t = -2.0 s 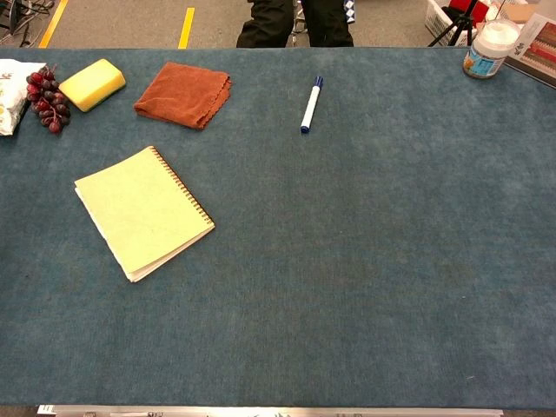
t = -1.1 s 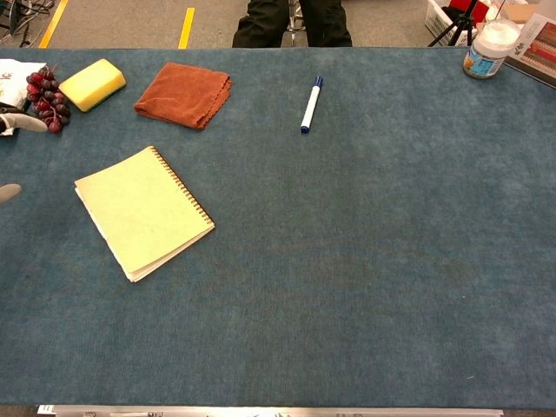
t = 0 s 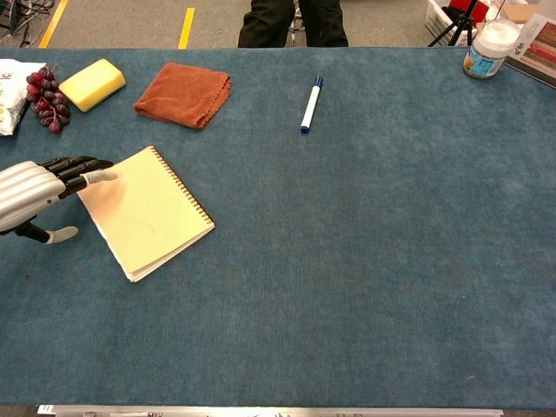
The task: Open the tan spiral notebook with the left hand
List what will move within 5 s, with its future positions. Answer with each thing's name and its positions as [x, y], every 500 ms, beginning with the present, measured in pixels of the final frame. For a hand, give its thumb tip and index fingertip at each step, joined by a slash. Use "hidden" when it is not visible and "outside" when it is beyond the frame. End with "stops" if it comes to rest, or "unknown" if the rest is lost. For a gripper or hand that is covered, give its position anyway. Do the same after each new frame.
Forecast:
tan spiral notebook: [144, 212] [144, 212] [151, 205] [161, 199] [173, 198] [189, 198] [190, 197] [193, 195] [191, 198] [195, 193] [208, 189]
left robot hand: [76, 229]/[116, 175] [92, 218]/[129, 162] [99, 197]/[125, 133] [135, 166]/[153, 95] [185, 145]/[200, 72] [223, 144]/[239, 73] [239, 137]/[251, 64] [248, 125]/[254, 53] [256, 125]/[259, 61] [242, 109]/[244, 44] [181, 133]/[190, 60]

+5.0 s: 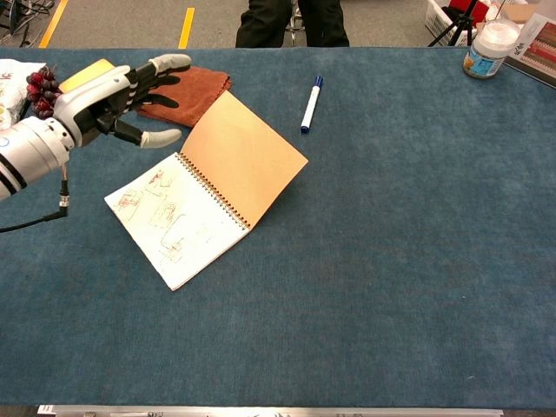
tan spiral notebook: [208, 189] [208, 189] [208, 189] [210, 198] [210, 198] [210, 198] [210, 198] [214, 205] [229, 232] stops
left robot hand: [181, 133]/[190, 60] [148, 205]/[177, 136] [183, 210]/[222, 150] [195, 216]/[238, 166] [185, 185]/[224, 129] [166, 185]/[199, 133] [167, 183]/[192, 134] [173, 191]/[195, 146] [185, 210]/[215, 162] [152, 237]/[206, 182] [149, 261]/[204, 202]

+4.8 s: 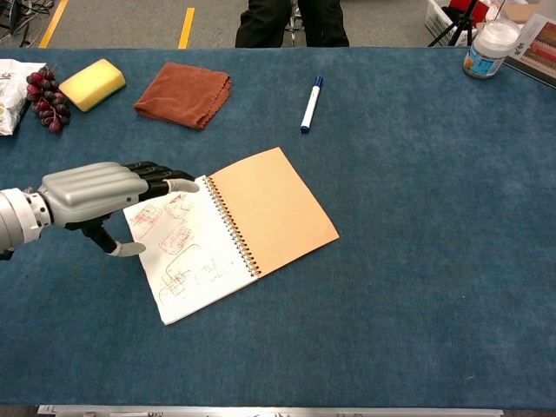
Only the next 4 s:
tan spiral notebook: [229, 232] [229, 232] [229, 232] [229, 232] [230, 228] [232, 220] stops
left robot hand: [145, 248]/[198, 189] [156, 280]/[214, 221] [171, 307]/[233, 251] [186, 320]/[249, 268] [185, 317]/[245, 264] [179, 294]/[233, 238] [157, 235]/[199, 172] [94, 192]/[110, 116] [36, 175]/[29, 93]

